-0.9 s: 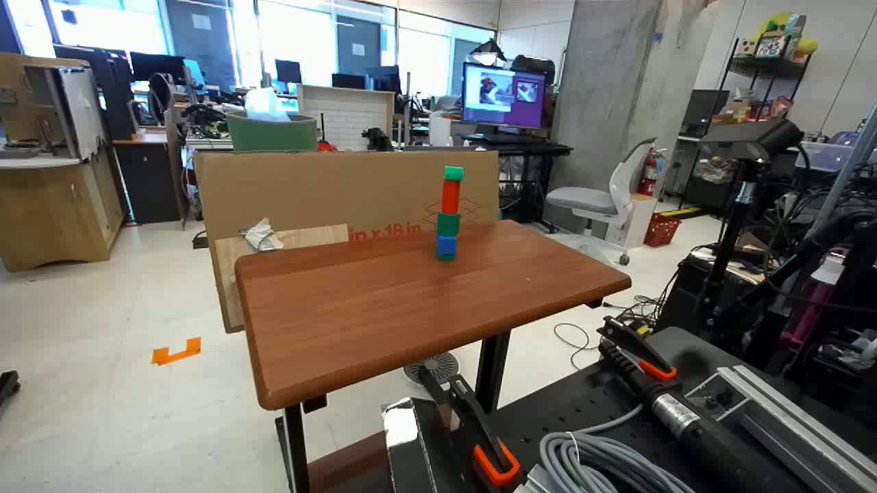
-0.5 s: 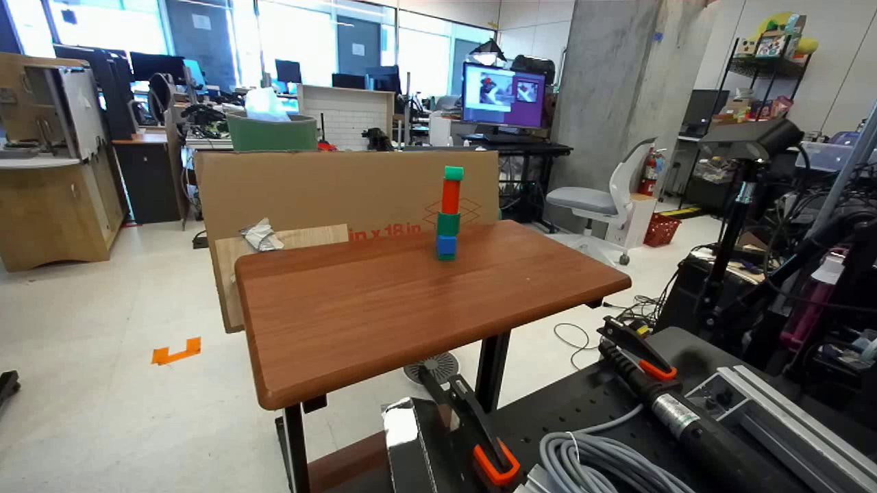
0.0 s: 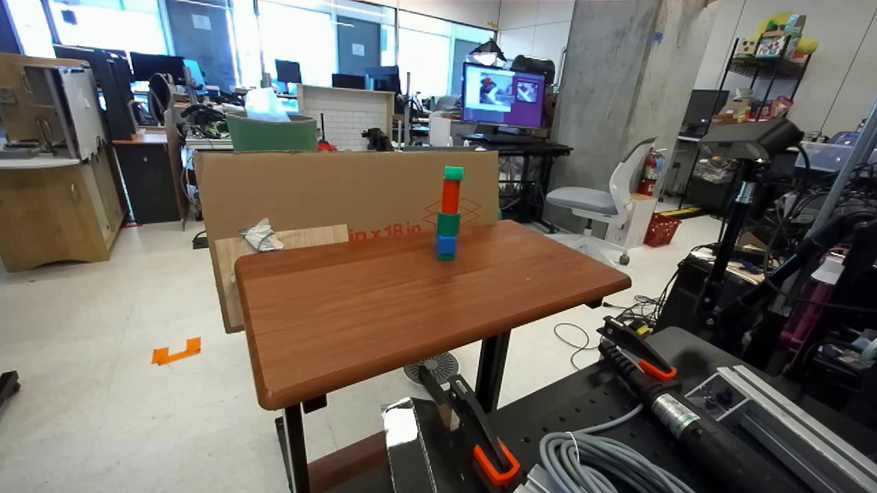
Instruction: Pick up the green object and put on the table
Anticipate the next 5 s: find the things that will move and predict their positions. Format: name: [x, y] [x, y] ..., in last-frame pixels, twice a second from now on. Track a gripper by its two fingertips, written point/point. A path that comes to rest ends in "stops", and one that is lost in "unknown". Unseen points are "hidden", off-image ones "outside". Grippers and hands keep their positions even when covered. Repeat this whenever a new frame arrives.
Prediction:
black robot gripper: outside outside outside [442, 69]/[527, 84] [441, 95]/[516, 106] [433, 119]/[498, 129] [434, 135]/[495, 143] [433, 146]/[492, 151] [432, 157]/[490, 159] [425, 174]/[483, 174] [424, 174]/[480, 174]

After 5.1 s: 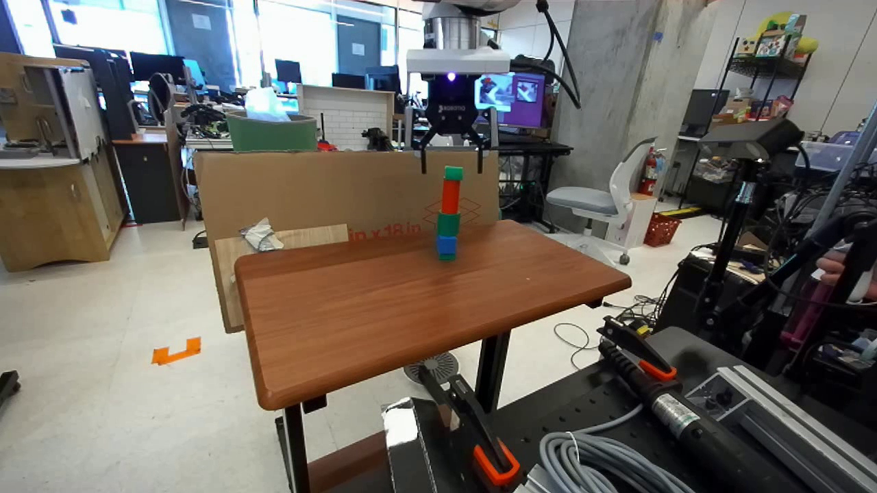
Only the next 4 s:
green semicircular block: [454, 173] [451, 173] [448, 173] [441, 162] [420, 162] [409, 223] [425, 285] [432, 314] [430, 314]
black robot gripper: [423, 174]/[480, 174] [430, 173]/[471, 173] [436, 173]/[462, 173] [430, 164]/[453, 164] [407, 163]/[433, 162] [394, 226]/[422, 221] [410, 289]/[438, 280] [410, 310]/[446, 297] [389, 292]/[447, 274]

